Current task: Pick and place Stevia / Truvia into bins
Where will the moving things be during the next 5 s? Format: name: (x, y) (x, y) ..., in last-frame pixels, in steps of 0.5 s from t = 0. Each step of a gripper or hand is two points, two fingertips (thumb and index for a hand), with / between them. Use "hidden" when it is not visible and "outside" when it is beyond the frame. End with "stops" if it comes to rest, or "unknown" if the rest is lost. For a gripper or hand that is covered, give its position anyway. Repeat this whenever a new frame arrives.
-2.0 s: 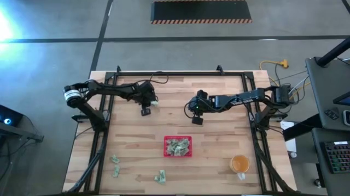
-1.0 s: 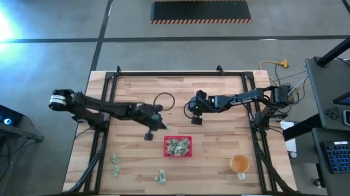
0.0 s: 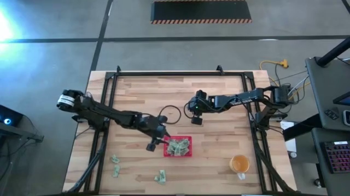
green sweetener packet: (115, 159) (115, 159) (115, 159) hidden hidden hidden hidden hidden (171, 143) stops
robot's left gripper: (170, 137)/(168, 142) (152, 135)/(152, 141) (132, 142)/(133, 147) (120, 154)/(121, 160) (115, 157)/(116, 163) (114, 158)/(114, 160) (130, 150)/(130, 150) (159, 143)/(159, 144) (169, 142)/(169, 142) (170, 139)/(169, 145) (157, 160)/(156, 167)
robot's right gripper: (191, 109)/(192, 107) (187, 113)/(188, 111) (189, 120)/(188, 119) (191, 121)/(191, 119) (191, 121)/(191, 120) (191, 121)/(191, 120) (188, 127)/(188, 125) (190, 146)/(189, 144) (197, 162)/(196, 160) (198, 162)/(197, 161) (201, 166)/(200, 164)

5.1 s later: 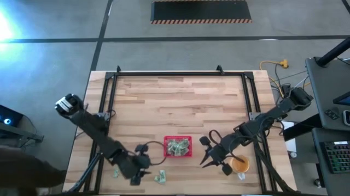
green sweetener packet: (116, 171) hidden hidden hidden hidden hidden hidden (171, 145) stops
passer-by's hand: outside outside (45, 8)/(43, 15) (25, 30)/(23, 36) outside outside outside outside outside outside outside
robot's left gripper: (153, 166)/(152, 172) (130, 168)/(132, 172) (120, 170)/(123, 174) (118, 168)/(121, 172) (117, 169)/(119, 172) (122, 171)/(122, 171) (148, 158)/(148, 158) (170, 143)/(170, 143) (171, 141)/(172, 143) (169, 153)/(169, 159) (163, 170)/(161, 177)
robot's right gripper: (202, 167)/(201, 166) (201, 168)/(200, 166) (204, 176)/(203, 174) stops

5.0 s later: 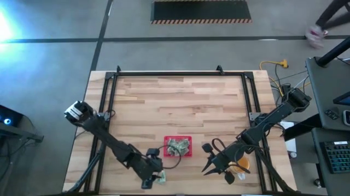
green sweetener packet: (159, 180) (160, 180) (162, 178) (164, 177) (166, 175) hidden hidden hidden (157, 160) (171, 144) (176, 142)
green sweetener packet: (162, 175) (162, 175) (166, 173) (169, 172) stops
robot's left gripper: (163, 170)/(161, 177) (160, 175)/(159, 182) (163, 173)/(162, 179) (174, 162)/(173, 168) (167, 175)/(165, 182) (165, 171)/(164, 178) (165, 173)/(164, 175) (158, 175)/(158, 175) (154, 156)/(154, 156) (169, 141)/(169, 141) (172, 135)/(172, 140)
robot's right gripper: (204, 175)/(202, 173) (204, 175)/(202, 173) (204, 175)/(202, 173) (204, 175)/(202, 173) (204, 174)/(203, 172) (198, 179)/(197, 177) (192, 189)/(191, 187) (184, 193)/(182, 192) (176, 187)/(175, 186) stops

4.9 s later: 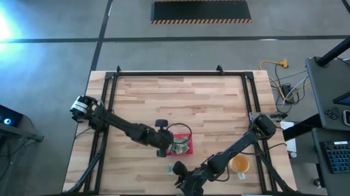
green sweetener packet: (170, 170) (170, 170) (170, 170) (171, 170) (172, 170) (174, 170) (176, 170) (176, 166) (174, 157) (180, 152) (181, 152)
robot's left gripper: (172, 136)/(172, 139) (164, 138)/(164, 146) (147, 146)/(147, 154) (145, 149)/(145, 157) stops
robot's right gripper: (176, 187)/(175, 185) (172, 177)/(171, 176) (173, 177)/(170, 172) (172, 176)/(169, 171) (173, 173)/(171, 169) (174, 173)/(174, 173) (178, 170)/(178, 170) (177, 166)/(177, 166) (175, 157)/(175, 157) (183, 148)/(183, 148) (185, 144)/(185, 144)

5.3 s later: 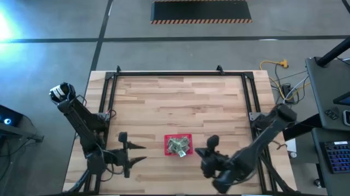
robot's left gripper: (146, 148)/(146, 156) (146, 138)/(148, 146) (147, 110)/(149, 119) (148, 93)/(150, 101) (155, 86)/(157, 93) (155, 87)/(156, 94) (148, 89)/(149, 95) (148, 89)/(149, 95) (147, 91)/(149, 97) (146, 94)/(147, 101) (143, 99)/(143, 105)
robot's right gripper: (195, 148)/(195, 148) (210, 148)/(210, 148) (227, 125)/(227, 125) (239, 116)/(239, 116) (230, 111)/(230, 111) (234, 109)/(234, 109) (234, 110)/(234, 110) (227, 114)/(227, 114) (224, 112)/(224, 112) (221, 112)/(221, 112) (220, 113)/(220, 113)

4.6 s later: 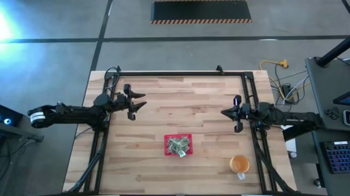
robot's left gripper: (146, 95)/(147, 101) (143, 97)/(143, 103) (142, 94)/(144, 100) (141, 98)/(143, 104) (141, 103)/(142, 109) (136, 103)/(136, 109) (138, 108)/(139, 114) stops

